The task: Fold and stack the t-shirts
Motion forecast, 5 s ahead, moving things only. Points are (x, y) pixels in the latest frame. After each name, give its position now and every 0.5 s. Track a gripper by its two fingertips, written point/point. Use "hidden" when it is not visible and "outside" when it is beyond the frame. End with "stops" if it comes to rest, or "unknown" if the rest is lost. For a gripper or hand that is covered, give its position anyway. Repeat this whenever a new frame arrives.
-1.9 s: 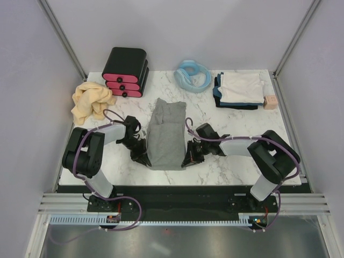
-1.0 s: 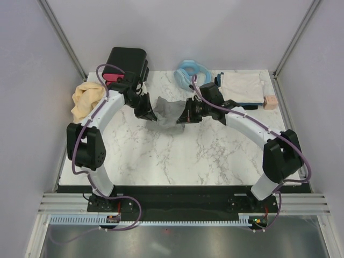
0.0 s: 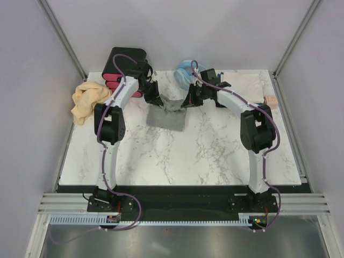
robot's left gripper: (163, 105)/(163, 105) (163, 106)/(165, 105) (159, 104)/(163, 102) (151, 90)/(158, 88) (163, 102)/(163, 102) (170, 113)/(170, 113) (168, 122)/(168, 122) (167, 126)/(167, 126) (163, 112)/(165, 112) (160, 113)/(161, 113) (156, 117)/(156, 117)
robot's right gripper: (183, 107)/(183, 107) (184, 107)/(185, 107) (181, 94)/(184, 94) (183, 88)/(186, 89) (181, 85)/(184, 86) (174, 100)/(177, 101) (172, 105)/(174, 105) (171, 104)/(174, 104) (171, 90)/(174, 90) (170, 119)/(174, 119) (174, 126)/(177, 126)

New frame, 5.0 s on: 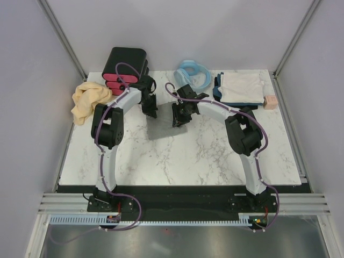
robot's left gripper: (156, 117)/(156, 117) (151, 117)/(151, 117) (138, 116)/(138, 116) (139, 111)/(141, 111) (144, 127)/(150, 124) (146, 129)/(151, 125) (146, 134)/(152, 130) (144, 131)/(150, 127) (145, 133)/(151, 129) stops
robot's right gripper: (174, 126)/(178, 126) (174, 127)/(178, 126) (175, 128)/(178, 127) (175, 123)/(180, 122) (193, 107)/(201, 108) (187, 121)/(193, 122) (182, 121)/(189, 123) (180, 122)/(186, 125) (181, 123)/(186, 126) (185, 122)/(190, 126) (182, 122)/(186, 127)

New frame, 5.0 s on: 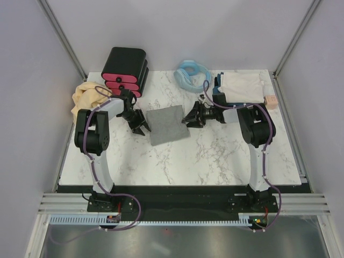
gray t-shirt: (168, 125) (166, 126) (164, 127) (163, 128) (164, 127) (170, 122) (178, 116) (193, 106) (208, 97) (221, 89) (234, 84)
robot's left gripper: (145, 134)/(150, 131) (145, 135)/(150, 131) (145, 135)/(150, 132) (145, 135)/(150, 132) (145, 135)/(150, 132) (135, 133)/(141, 130) (133, 134)/(140, 131) (132, 135)/(138, 133) (132, 137)/(138, 135) (132, 142)/(138, 140) (132, 142)/(138, 140)
robot's right gripper: (183, 122)/(186, 126) (179, 122)/(182, 128) (173, 126)/(177, 130) (172, 132)/(174, 133) (174, 132)/(174, 132) (181, 124)/(181, 124) (189, 117)/(189, 117) (203, 105)/(203, 105) (219, 97)/(219, 97) (232, 81)/(232, 81) (249, 84)/(249, 84)

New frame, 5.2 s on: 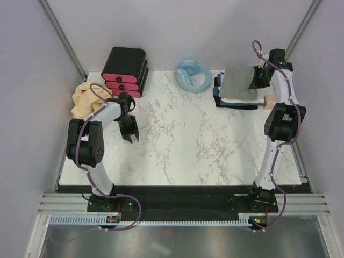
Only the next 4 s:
robot's left gripper: (133, 142)/(138, 140) (134, 143)/(139, 141) (135, 144)/(140, 143) (138, 143)/(140, 143) (140, 143)/(140, 143) (141, 139)/(142, 139) (140, 139)/(143, 138) (140, 139)/(143, 138) (140, 129)/(144, 128)
robot's right gripper: (251, 88)/(251, 88) (251, 90)/(255, 91) (264, 77)/(268, 78) (250, 80)/(250, 80) (246, 94)/(246, 94) (244, 83)/(248, 84) (219, 96)/(223, 96) (220, 83)/(224, 84) (206, 88)/(211, 89)

